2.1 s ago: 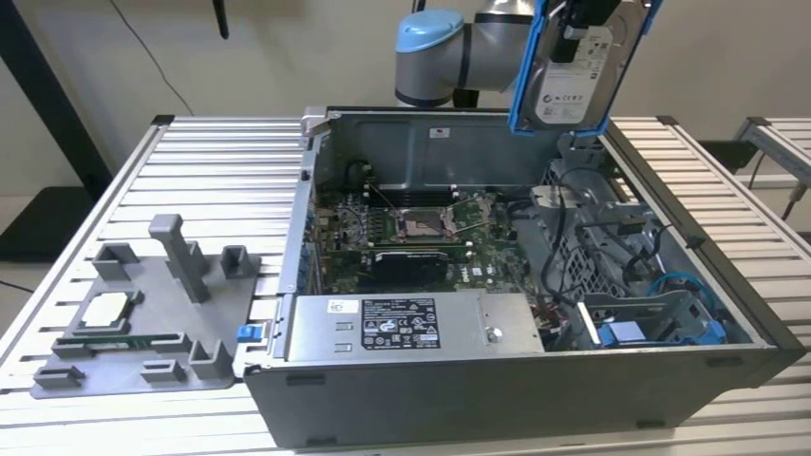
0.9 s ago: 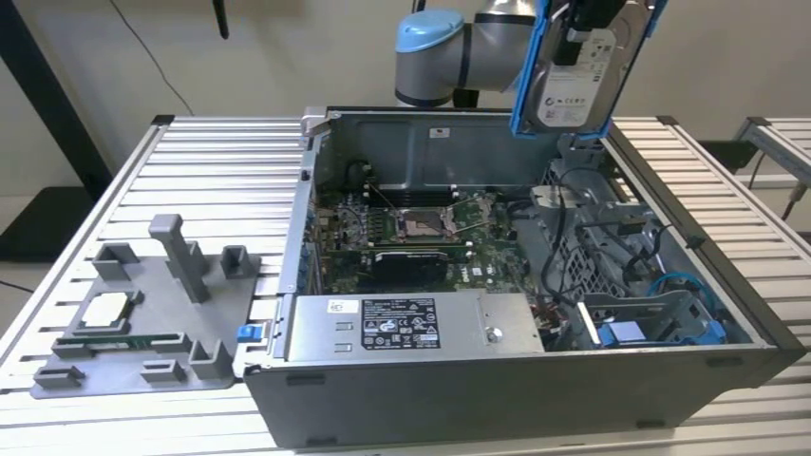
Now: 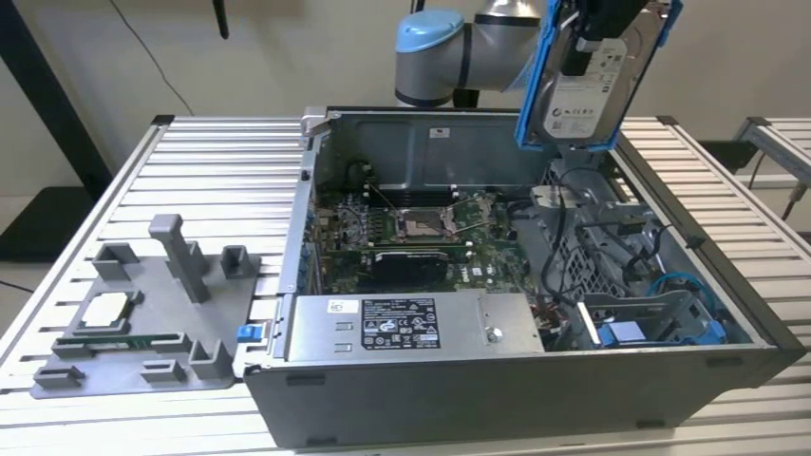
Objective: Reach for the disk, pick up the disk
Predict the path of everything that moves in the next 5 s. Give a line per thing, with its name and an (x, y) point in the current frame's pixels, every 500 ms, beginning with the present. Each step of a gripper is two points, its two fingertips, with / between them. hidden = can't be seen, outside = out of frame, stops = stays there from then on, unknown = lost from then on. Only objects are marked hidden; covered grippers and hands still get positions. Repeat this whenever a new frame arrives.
hard disk in blue caddy: (594, 67) (599, 71) (603, 75) (608, 79) (619, 88) (628, 96) (640, 105) (652, 116) (659, 129) (667, 143) (674, 157)
gripper: (566, 78)/(566, 78) (570, 83)/(570, 83) (573, 82)/(573, 82) (579, 87)/(579, 87) (587, 93)/(587, 93) (596, 101)/(596, 101) (608, 110)/(608, 110) (619, 119)/(619, 119) (630, 129)/(630, 129) (642, 142)/(642, 142) (653, 162)/(653, 162)

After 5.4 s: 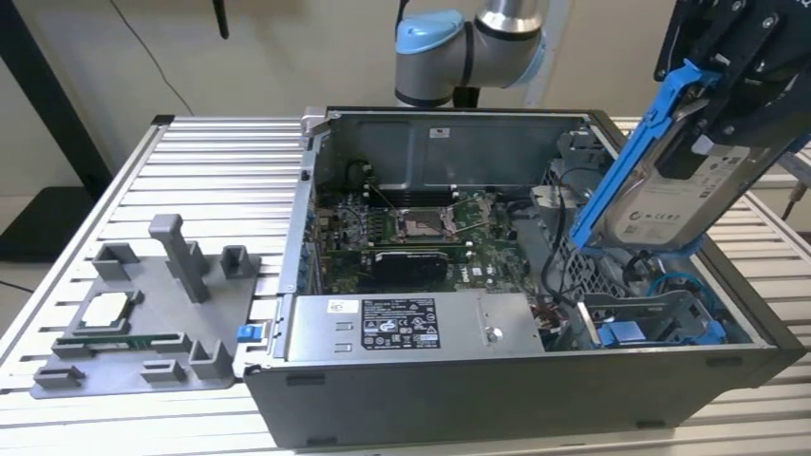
hard disk in blue caddy: (681, 168) (678, 175) (678, 181) (677, 184) (674, 188) (670, 193) (669, 199) (668, 206) (668, 212) stops
gripper: (659, 179)/(659, 179) (654, 184)/(654, 184) (658, 187)/(658, 187) (659, 190)/(659, 190) (652, 196)/(652, 196) (650, 199)/(650, 199) (649, 205)/(649, 205) (649, 211)/(649, 211) (650, 218)/(650, 218) stops

